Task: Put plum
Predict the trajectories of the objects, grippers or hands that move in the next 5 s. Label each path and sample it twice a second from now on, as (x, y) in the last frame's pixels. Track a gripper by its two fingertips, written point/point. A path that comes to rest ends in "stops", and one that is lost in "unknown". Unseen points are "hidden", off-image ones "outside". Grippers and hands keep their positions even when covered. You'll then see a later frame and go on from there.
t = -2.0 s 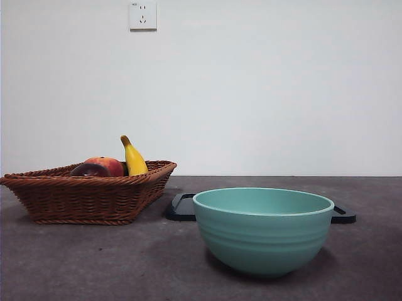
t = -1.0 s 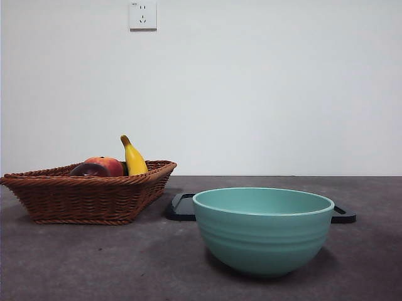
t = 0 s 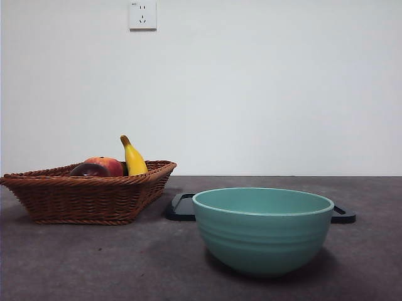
dark red plum: (90, 184) (90, 184) (90, 184) (90, 184) (90, 184) (90, 184) (90, 184) (88, 184) (86, 184) (122, 112) (200, 92)
left gripper: outside outside outside outside (1, 41)/(44, 5) (40, 83)/(84, 61) (73, 148)/(115, 142) (72, 181)/(114, 180) (74, 186)/(107, 185) (107, 115)/(141, 107) (186, 100)/(223, 83)

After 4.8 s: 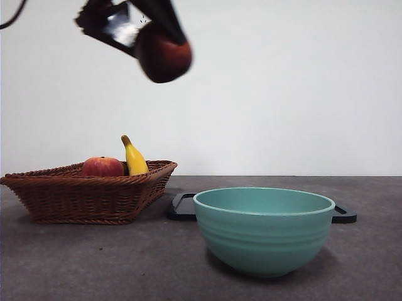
dark red plum: (163, 53) (244, 140) (256, 210) (263, 220) (266, 220) (268, 220) (268, 220) (268, 220) (268, 220) (268, 220) (257, 183)
teal bowl: (263, 231) (263, 231) (263, 231) (261, 231) (262, 231) (263, 231) (263, 231) (263, 231) (263, 231) (263, 231) (252, 192)
left gripper: (150, 63)/(183, 43) (230, 146)/(271, 132) (243, 214)/(283, 216) (244, 221)/(295, 223) (189, 97)/(233, 89) (124, 19)/(160, 0) (61, 35)/(91, 0) (53, 41)/(82, 0) stops
right gripper: outside outside outside outside outside outside outside (359, 75)/(397, 117) (309, 158)/(349, 175) (297, 208)/(310, 207) (287, 172)/(295, 171)

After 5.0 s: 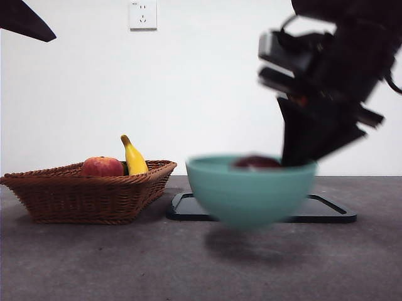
dark red plum: (256, 182) (256, 138) (251, 182) stops
teal bowl: (251, 191) (252, 146) (248, 189) stops
left gripper: (54, 40)/(82, 0) (54, 40)/(82, 0) (54, 40)/(82, 0) (54, 40)/(82, 0) (55, 40)/(82, 0) (55, 40)/(82, 0) (55, 40)/(82, 0) (96, 27)/(126, 0) (176, 45)/(209, 23) (223, 114)/(258, 99) (237, 163)/(271, 155)
right gripper: (286, 171)/(294, 169) (283, 134)/(289, 135) (276, 178)/(283, 178) (276, 128)/(297, 132) (335, 1)/(359, 13) outside outside outside outside outside outside

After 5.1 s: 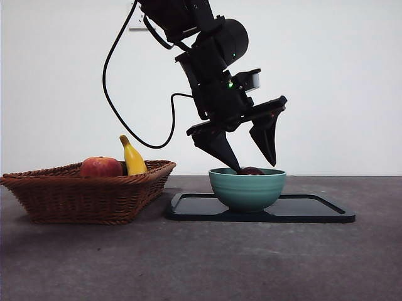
dark red plum: (251, 182) (251, 182) (250, 182) (249, 180) (245, 112) (192, 25) hidden (57, 12) (71, 70) (84, 132) (83, 172)
left gripper: (241, 173)/(274, 166) (238, 175)/(271, 172) (235, 183)/(268, 182) (235, 182)/(267, 182) (231, 114)/(262, 108) (175, 25)/(207, 20) outside (33, 4)/(81, 1) (50, 65)/(93, 64) (68, 127)/(104, 129) (71, 168)/(103, 171)

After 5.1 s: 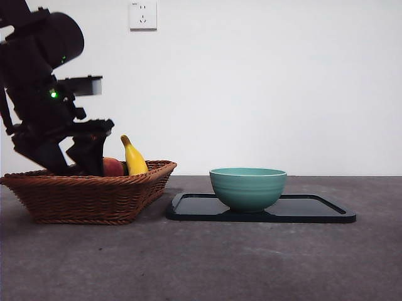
teal bowl: (248, 189) (248, 189) (248, 189) (248, 189) (248, 189) (248, 189) (248, 189) (249, 181) (256, 148) (269, 121) (275, 201)
left gripper: (70, 180)/(102, 183) (66, 145)/(104, 143) (69, 85)/(106, 73) (48, 26)/(82, 1) (41, 29)/(75, 0) (39, 30)/(74, 0) (39, 30)/(74, 0) (39, 30)/(74, 0) (38, 30)/(74, 0) stops
right gripper: outside outside outside outside (400, 22)/(401, 53) (286, 108)/(317, 122) (272, 166)/(296, 174) (279, 172)/(285, 173) (288, 137)/(295, 138) (305, 101)/(316, 101) (308, 179)/(317, 177)

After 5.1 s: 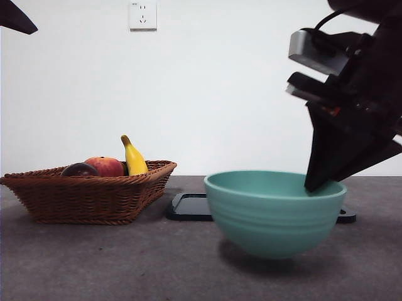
teal bowl: (275, 213) (262, 232) stops
left gripper: (36, 32)/(72, 0) (36, 32)/(72, 0) (36, 32)/(72, 0) (35, 32)/(71, 0) (34, 33)/(70, 0) (39, 16)/(73, 0) (42, 4)/(76, 0) (42, 2)/(77, 0) outside outside outside
right gripper: (308, 191)/(317, 189) (293, 182)/(311, 183) (302, 97)/(325, 112) (336, 2)/(359, 27) (352, 0)/(380, 18) (348, 0)/(376, 10) (345, 0)/(373, 4) stops

